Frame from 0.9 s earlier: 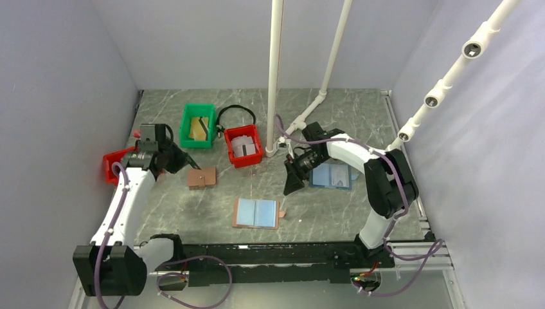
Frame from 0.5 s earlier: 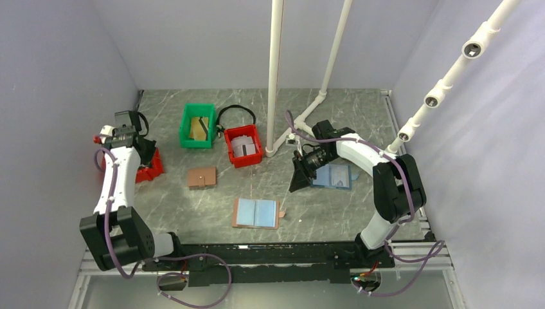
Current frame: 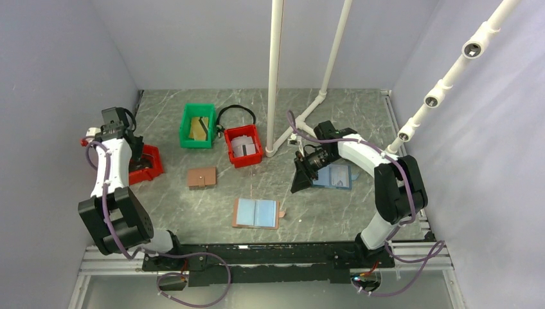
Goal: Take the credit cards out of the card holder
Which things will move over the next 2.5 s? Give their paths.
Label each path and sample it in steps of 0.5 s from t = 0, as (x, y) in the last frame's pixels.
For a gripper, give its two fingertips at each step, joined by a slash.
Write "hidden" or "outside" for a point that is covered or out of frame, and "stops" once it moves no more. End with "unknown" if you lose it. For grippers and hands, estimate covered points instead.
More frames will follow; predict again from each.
robot's left gripper: (139, 154)/(139, 154) (128, 159)/(129, 153) (129, 155)/(133, 134) (185, 162)/(199, 146) (188, 164)/(205, 152) (188, 160)/(204, 148)
robot's right gripper: (291, 191)/(293, 185) (293, 190)/(293, 184) (295, 189)/(296, 182) (313, 170)/(321, 157) (334, 139)/(351, 128) (342, 135)/(362, 124)

